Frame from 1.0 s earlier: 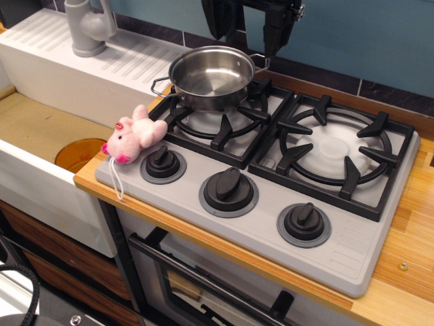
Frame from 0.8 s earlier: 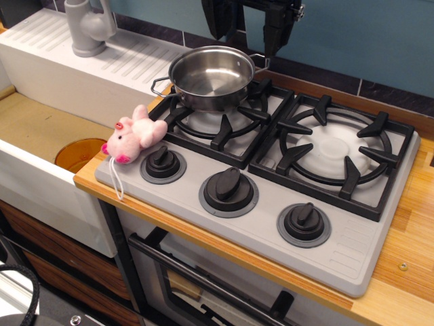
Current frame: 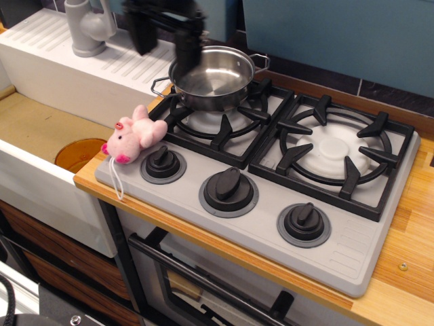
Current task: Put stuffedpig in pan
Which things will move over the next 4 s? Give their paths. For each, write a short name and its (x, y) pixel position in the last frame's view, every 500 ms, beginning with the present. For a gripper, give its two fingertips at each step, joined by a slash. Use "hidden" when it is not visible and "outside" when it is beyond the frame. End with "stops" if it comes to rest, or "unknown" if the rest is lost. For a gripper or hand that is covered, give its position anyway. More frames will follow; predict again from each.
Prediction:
pink stuffed pig: (134, 136) (134, 136) (130, 136) (131, 137) (131, 138) (147, 63) (195, 31) (207, 44) (200, 67)
black robot gripper: (144, 53)/(186, 72) (132, 90)/(172, 114) (127, 125)/(163, 151) (125, 129)/(154, 151) (123, 133)/(144, 151) (144, 60)/(163, 75) (193, 27)/(211, 41) (213, 22)/(238, 39) (218, 15)/(256, 36)

